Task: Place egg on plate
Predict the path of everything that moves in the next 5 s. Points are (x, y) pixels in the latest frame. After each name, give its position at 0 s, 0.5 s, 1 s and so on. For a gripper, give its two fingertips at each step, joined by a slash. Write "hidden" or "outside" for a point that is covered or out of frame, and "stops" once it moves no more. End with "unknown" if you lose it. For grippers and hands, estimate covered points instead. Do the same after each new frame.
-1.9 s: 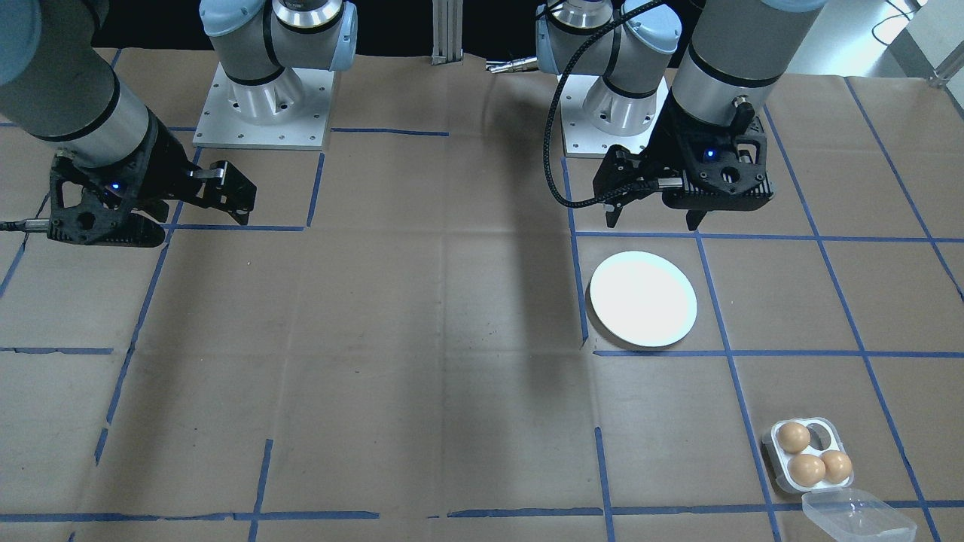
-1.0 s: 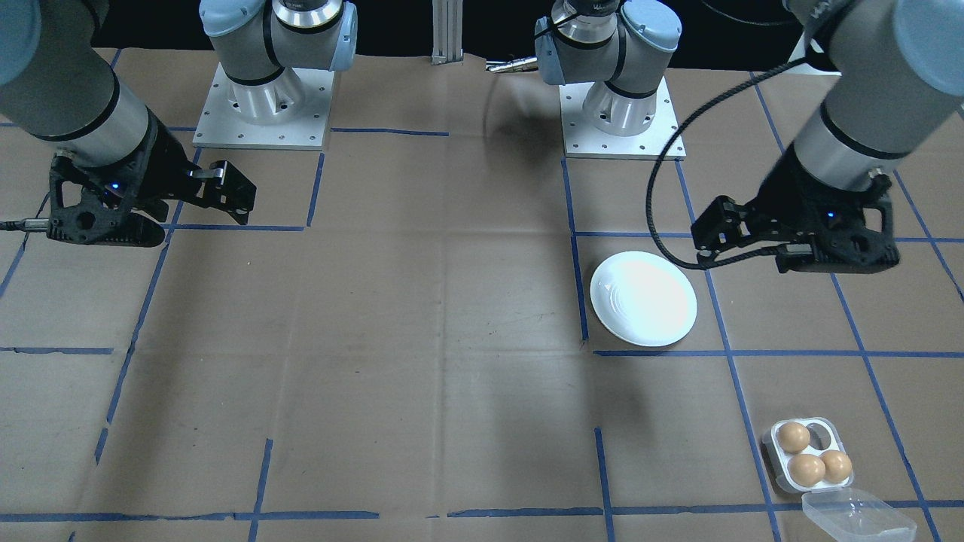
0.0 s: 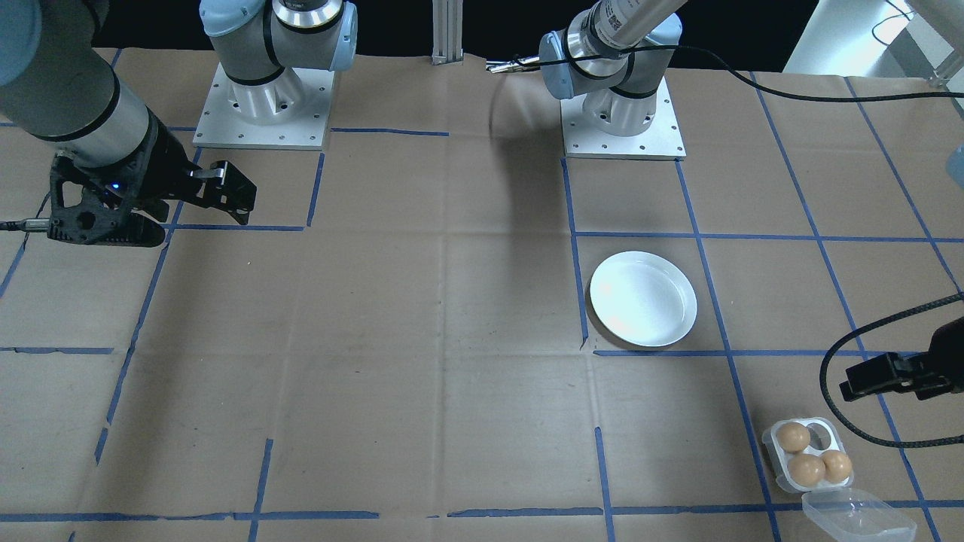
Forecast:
brown egg: (794, 437) (794, 437) (794, 437) (794, 437) (796, 439) (803, 430) (812, 413) (784, 381) (704, 326) (658, 300) (656, 299)
robot's left gripper: (916, 390)/(849, 392) (884, 420)/(826, 421) (844, 432)/(789, 434) (821, 433)/(775, 435) (812, 436)/(780, 437) (803, 438)/(791, 438) (817, 429)/(805, 429) (798, 375)/(786, 376) (690, 306)/(679, 307) (684, 294)/(633, 298) (692, 292)/(640, 297)

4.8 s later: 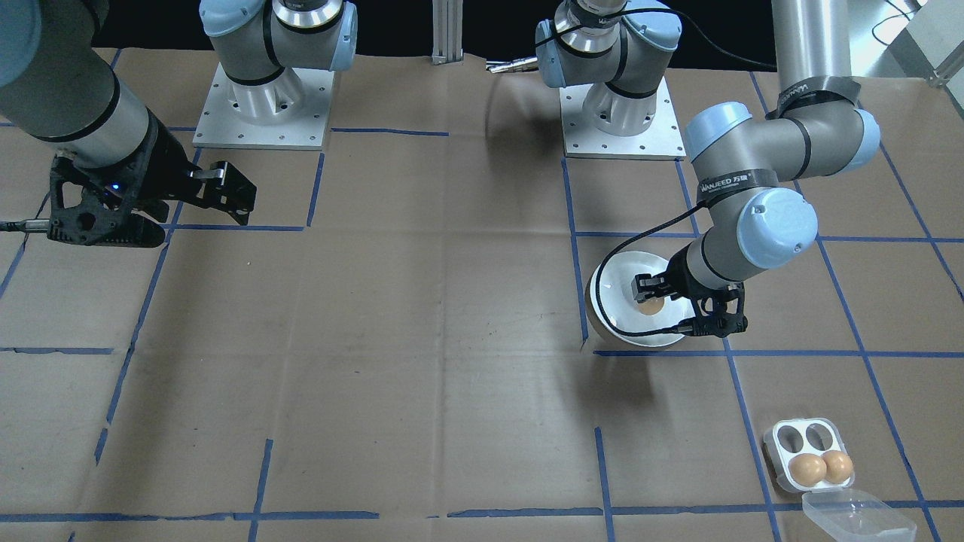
brown egg: (651, 303) (665, 295) (678, 288) stops
robot's left gripper: (686, 294)/(635, 298) (709, 284)/(654, 289) (753, 313)/(694, 320) (819, 373)/(754, 372) (868, 399)/(801, 372) (868, 438)/(816, 384) (866, 469)/(825, 409) (862, 486)/(822, 429) (851, 486)/(817, 437) (844, 482)/(820, 448) (838, 475)/(826, 458)

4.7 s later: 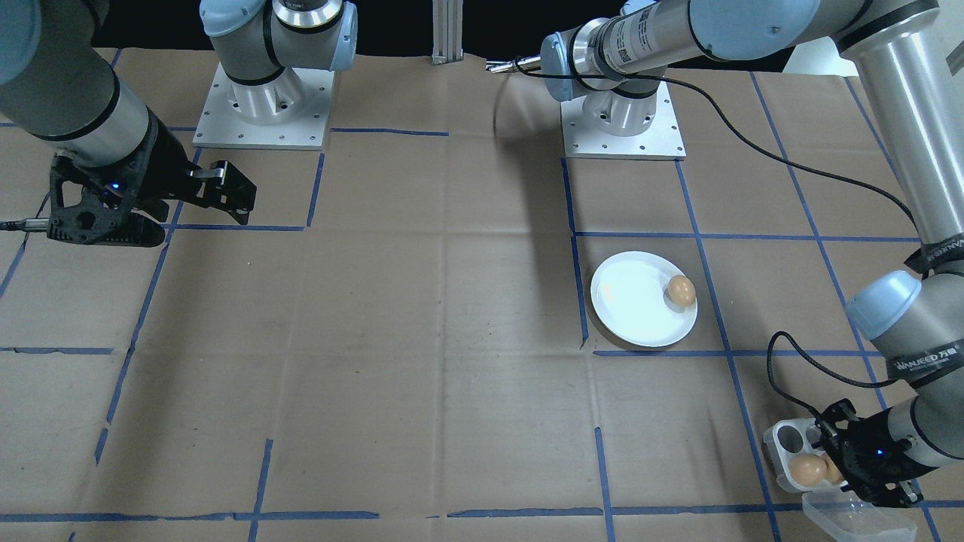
brown egg: (836, 465) (842, 450) (848, 435) (786, 383) (706, 322) (650, 282) (639, 285) (626, 302) (617, 313) stops
robot's left gripper: (841, 479)/(822, 453) (840, 474)/(829, 458) (856, 450)/(844, 434) (816, 380)/(802, 367) (711, 308)/(696, 302) (653, 281)/(639, 278) (668, 291)/(619, 280) (684, 291)/(631, 284) (721, 291)/(664, 294) (793, 346)/(735, 354) (873, 437)/(816, 446)

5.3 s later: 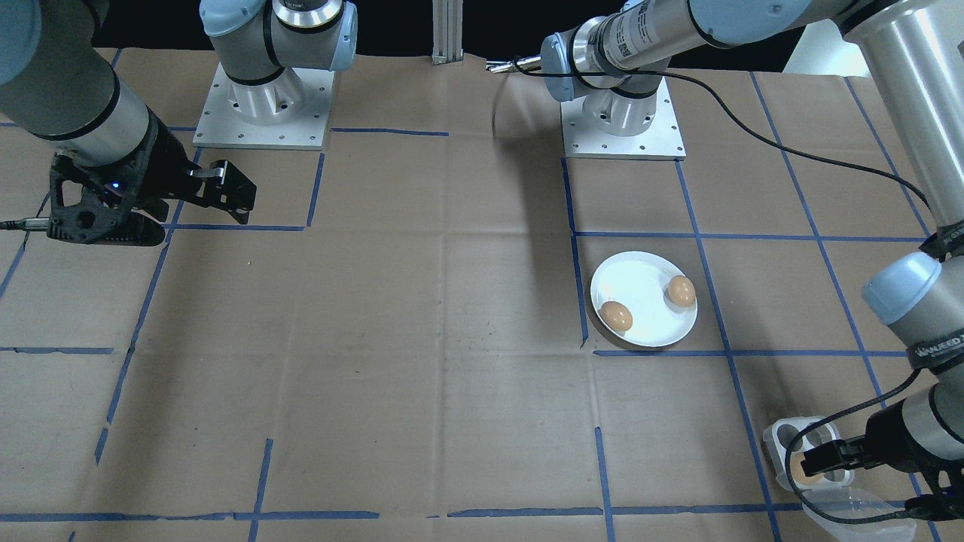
brown egg: (807, 468) (807, 468) (807, 468) (810, 468) (817, 457) (821, 428) (729, 345) (669, 304) (654, 304) (661, 318) (664, 327)
robot's left gripper: (864, 462)/(809, 469) (827, 457)/(780, 462) (829, 461)/(791, 465) (819, 463)/(799, 465) (819, 462)/(809, 463) (827, 421)/(816, 423) (741, 343)/(732, 344) (664, 292)/(656, 293) (670, 287)/(626, 293) (693, 284)/(643, 292) (717, 250)/(662, 258)

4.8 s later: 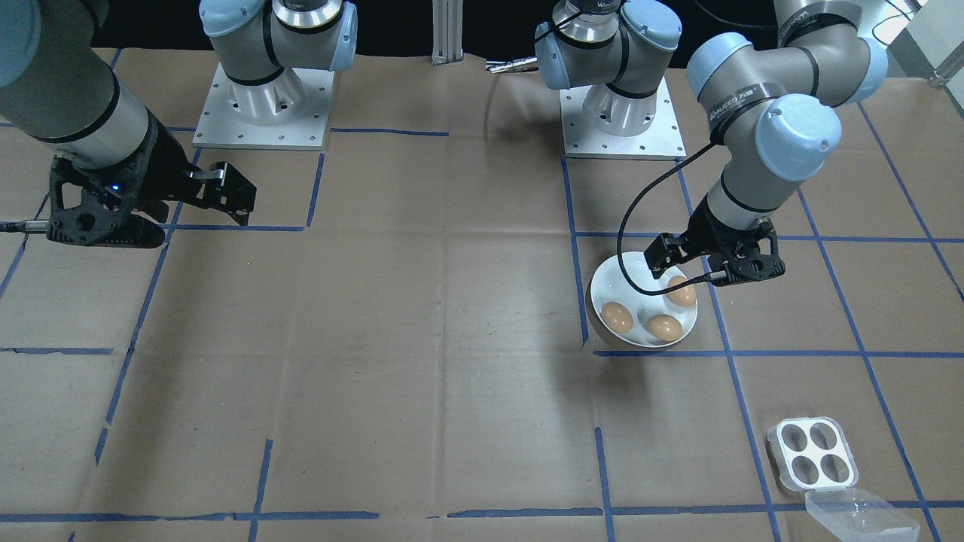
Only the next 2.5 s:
robot's left gripper: (708, 268)/(656, 276) (721, 226)/(662, 235) (705, 209)/(639, 218) (681, 208)/(612, 216) (680, 199)/(610, 204) (684, 195)/(614, 199)

